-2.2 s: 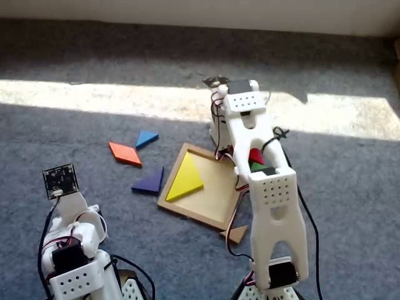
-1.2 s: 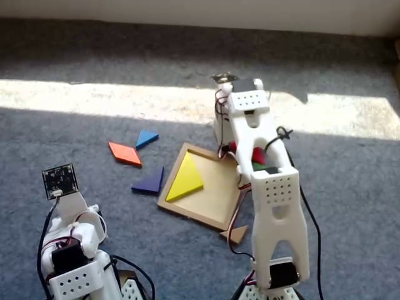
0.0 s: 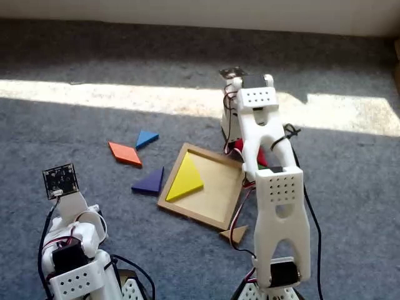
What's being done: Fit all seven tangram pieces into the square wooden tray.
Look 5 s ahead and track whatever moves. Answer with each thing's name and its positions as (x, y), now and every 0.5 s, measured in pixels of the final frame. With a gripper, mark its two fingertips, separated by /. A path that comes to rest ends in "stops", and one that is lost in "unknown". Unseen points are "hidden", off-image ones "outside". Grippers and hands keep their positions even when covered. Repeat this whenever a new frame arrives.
large red triangle: (253, 150) hidden hidden (246, 149) (246, 150) (247, 151) (248, 153) (249, 154) (249, 157) (249, 159) (249, 161)
green square: (259, 174) (259, 174) (259, 174) (259, 174) (259, 174) (260, 174) (260, 175) (261, 175) (261, 178) (261, 181) (261, 183)
right gripper: (231, 146)/(261, 140) (219, 162)/(245, 151) (208, 178)/(230, 163) (216, 149)/(245, 138) (218, 153)/(246, 141) (221, 156)/(247, 142) (223, 158)/(249, 143) (226, 161)/(250, 144) (237, 150)/(261, 136) (248, 140)/(273, 129) (247, 140)/(275, 129)

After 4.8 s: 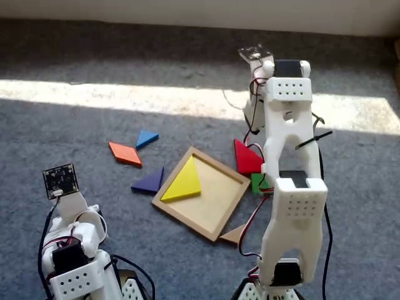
large red triangle: (249, 161) (249, 161) (250, 160) (254, 159) (256, 158) (257, 157) (259, 157) (261, 156) (261, 159) (230, 163) (212, 169)
right gripper: (254, 134)/(279, 124) (239, 150)/(268, 138) (235, 166)/(264, 153) (245, 163)/(272, 151) (247, 166)/(269, 151) (249, 166)/(269, 150) (251, 166)/(268, 150) (252, 166)/(268, 150) (251, 165)/(266, 151) (219, 174)/(235, 156) (200, 180)/(216, 160)

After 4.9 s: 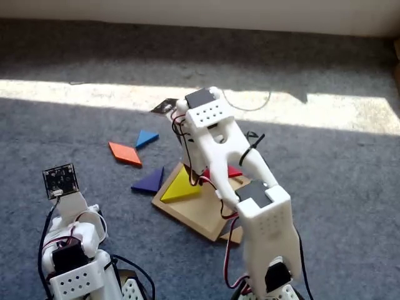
large red triangle: (212, 168) (212, 172) (224, 191) (220, 186) (216, 181) (212, 176) (211, 174) (211, 174) (210, 173) (209, 173) hidden
green square: hidden hidden (262, 189) hidden hidden hidden (262, 189) (262, 190) (261, 189) hidden (209, 206)
right gripper: (200, 179)/(216, 159) (199, 186)/(215, 164) (211, 196)/(227, 181) (210, 196)/(226, 178) (210, 196)/(225, 176) (208, 193)/(225, 174) (223, 188)/(245, 173) (241, 190)/(266, 180) (247, 192)/(270, 185) (241, 186)/(262, 180) (199, 209)/(218, 199)

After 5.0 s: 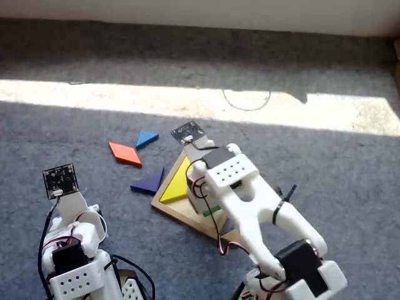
green square: (209, 206) (204, 207) (206, 207) (206, 204) hidden hidden (205, 198) stops
left gripper: (72, 216)/(80, 214) (72, 216)/(80, 214) (72, 216)/(80, 214) (72, 216)/(80, 214) (72, 216)/(80, 214) (71, 216)/(78, 214) (69, 212)/(78, 211) (70, 203)/(83, 204) (80, 179)/(115, 187) (98, 150)/(137, 163) (121, 134)/(152, 149)
right gripper: (199, 209)/(218, 199) (195, 211)/(214, 201) (196, 211)/(214, 201) (196, 208)/(215, 198) (195, 205)/(215, 195) (192, 199)/(214, 188) (210, 196)/(233, 185) (257, 207)/(284, 201) (266, 216)/(292, 211) stops

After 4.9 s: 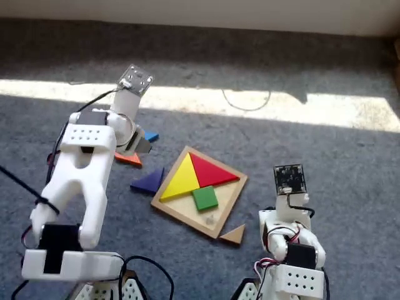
small blue triangle: (146, 138) (146, 138) hidden hidden (137, 145) (138, 145) (137, 144) (136, 144) (139, 142) stops
left gripper: (119, 133)/(151, 148) (129, 137)/(156, 154) (134, 137)/(155, 152) (139, 137)/(154, 150) (134, 136)/(148, 149) (135, 132)/(147, 144) (129, 139)/(148, 149) (121, 148)/(149, 156) (127, 144)/(153, 151) (127, 139)/(154, 145) (124, 133)/(154, 139)

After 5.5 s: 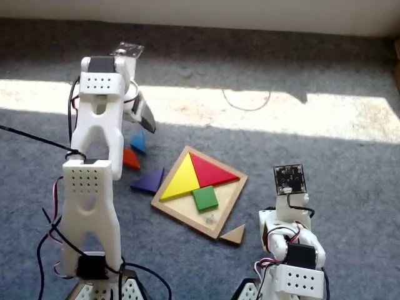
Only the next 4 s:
small blue triangle: (139, 142) (140, 146) (142, 145) (140, 144) (132, 140) hidden hidden hidden (189, 209)
left gripper: (120, 127)/(154, 133) (121, 150)/(155, 156) (131, 149)/(154, 154) (135, 147)/(149, 152) (129, 147)/(141, 153) (148, 167)/(159, 176) (167, 187)/(178, 199) (172, 192)/(184, 206) (168, 187)/(182, 203)

